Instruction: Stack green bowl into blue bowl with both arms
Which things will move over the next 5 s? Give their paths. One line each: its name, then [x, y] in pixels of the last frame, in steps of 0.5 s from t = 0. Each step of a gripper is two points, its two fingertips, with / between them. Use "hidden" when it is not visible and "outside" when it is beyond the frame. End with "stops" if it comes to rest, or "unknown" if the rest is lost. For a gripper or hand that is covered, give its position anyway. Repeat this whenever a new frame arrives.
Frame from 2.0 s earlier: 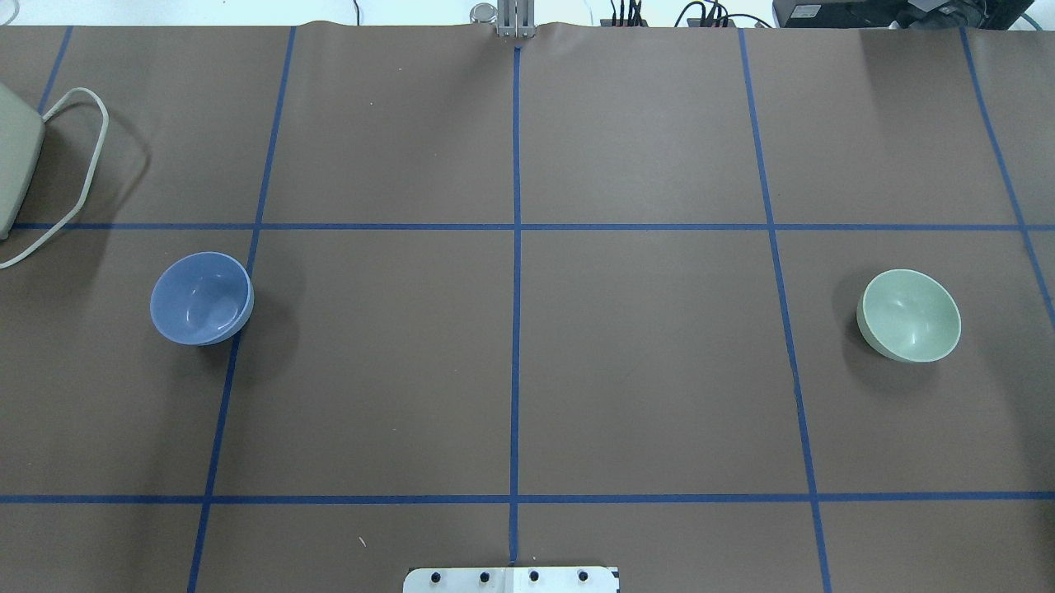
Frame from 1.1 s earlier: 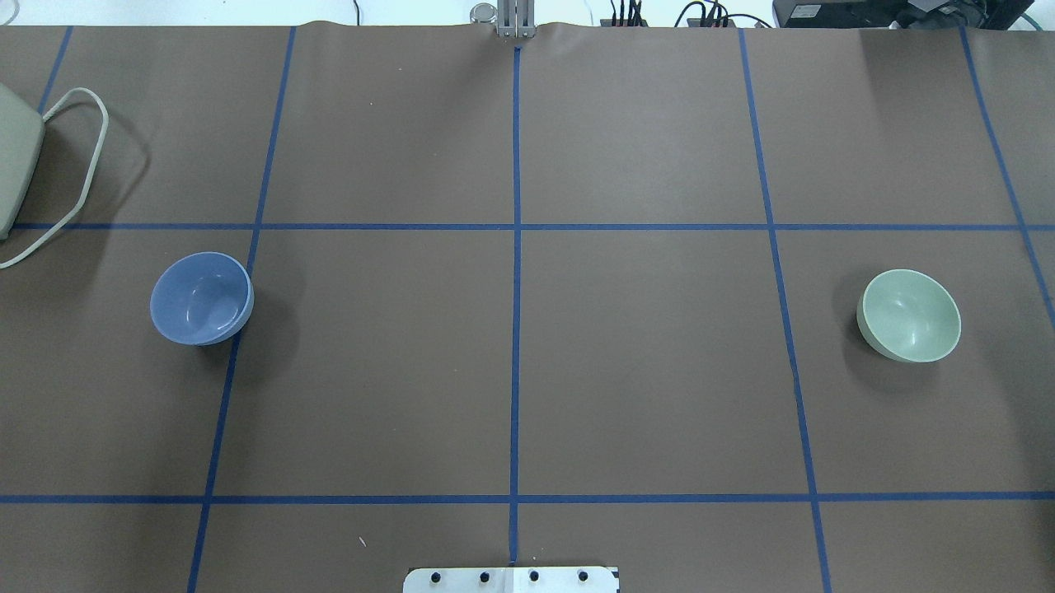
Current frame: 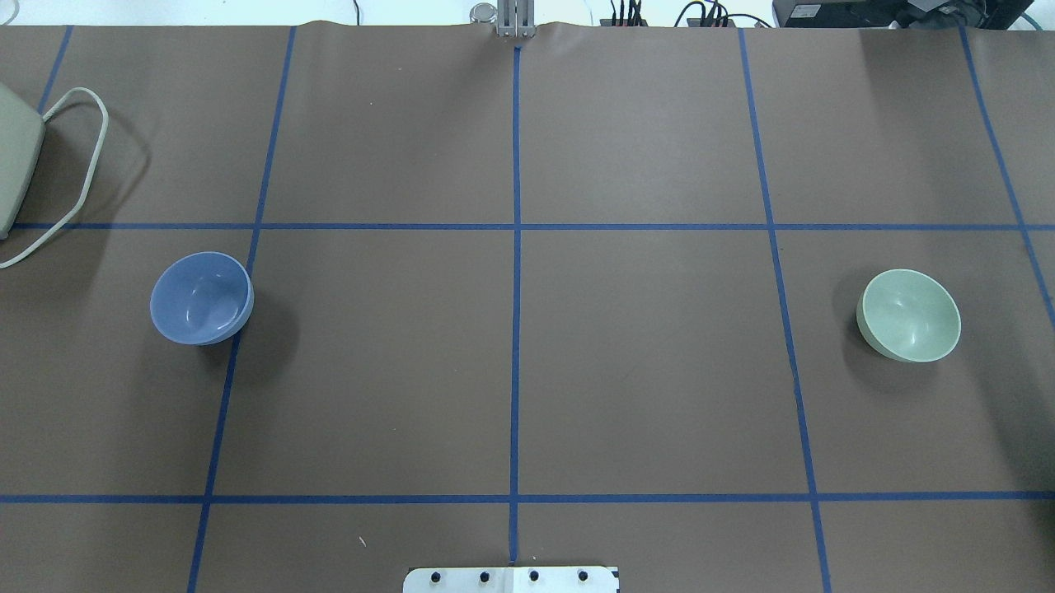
blue bowl: [203, 298] [203, 298] [205, 298] [212, 297] [278, 290] [414, 280] [498, 298] [513, 310] [518, 320] stops
robot's left gripper: outside [31, 260]/[90, 274] [114, 278]/[160, 290] [160, 289]/[167, 291] [218, 266]/[220, 266] [370, 280]/[372, 281] [454, 299]/[456, 299] [467, 313]/[470, 314] [464, 319]/[481, 320] [359, 270]/[423, 284] [121, 205]/[187, 233]
robot's right gripper: [1053, 252]/outside [1018, 257]/outside stops

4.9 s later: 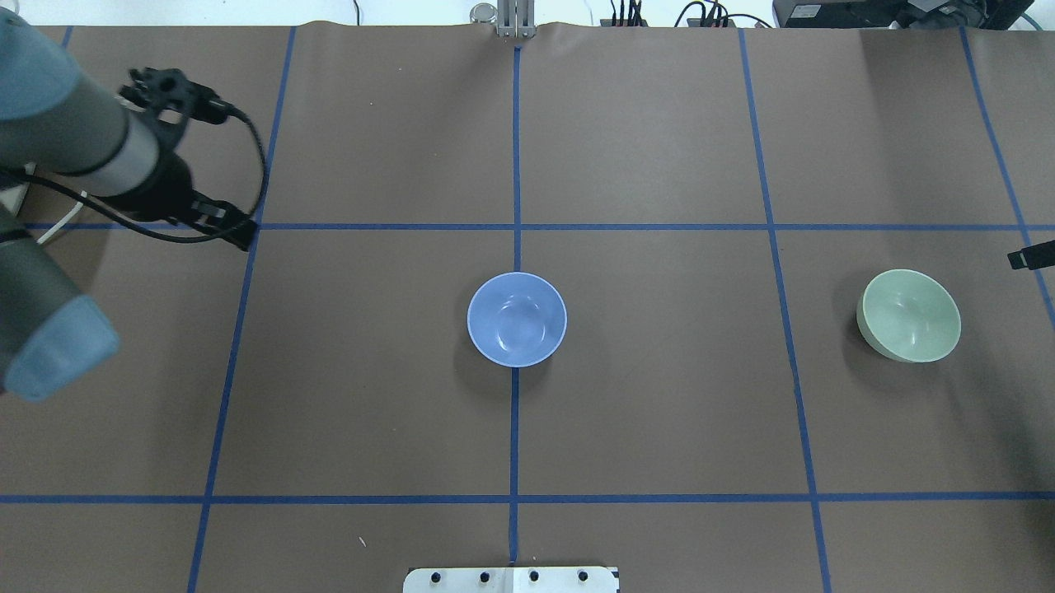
green bowl: [908, 316] [908, 316] [908, 316] [908, 316] [906, 316] [897, 316] [839, 263] [750, 215] [584, 251] [498, 306] [510, 324]
robot's left gripper: [176, 220]/[242, 245] outside outside outside outside outside stops
robot's right gripper: [1014, 261]/outside [1014, 261]/outside [1005, 266]/outside [950, 291]/[1002, 270] [924, 317]/[969, 295] [931, 302]/[935, 300] [890, 258]/[892, 258] [741, 202]/[744, 202] [579, 260]/[581, 261] [541, 326]/[543, 327] [559, 333]/[562, 333]

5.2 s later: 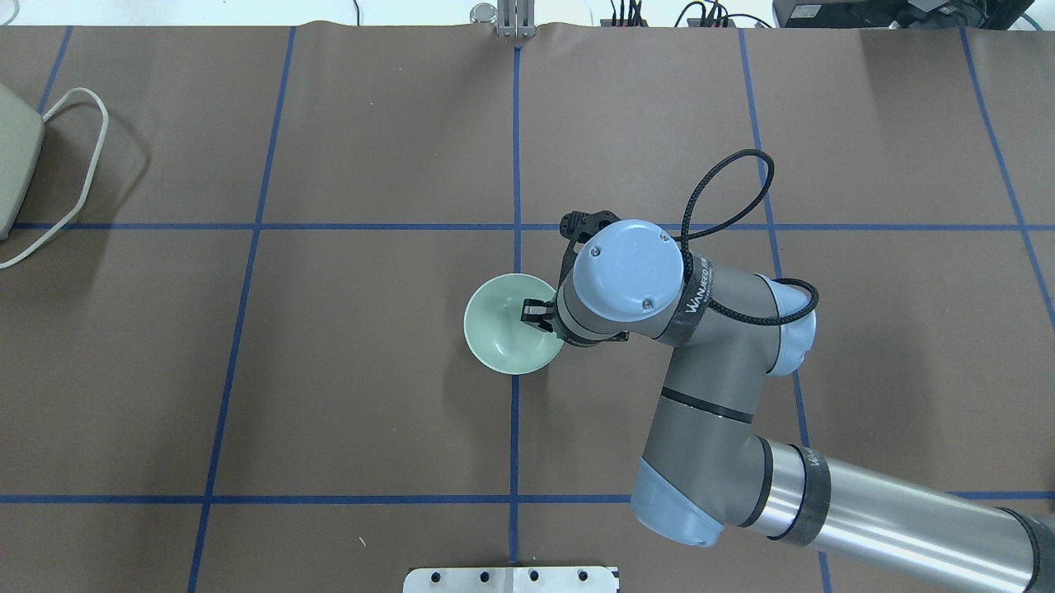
robot's right gripper: [561, 331]/[563, 332] [558, 327]/[561, 327] [558, 327]/[561, 328] [557, 327]/[560, 327] [556, 302]/[578, 306] [596, 226]/[659, 234] [766, 157]/[833, 149] [986, 188]/[1052, 174] outside outside outside

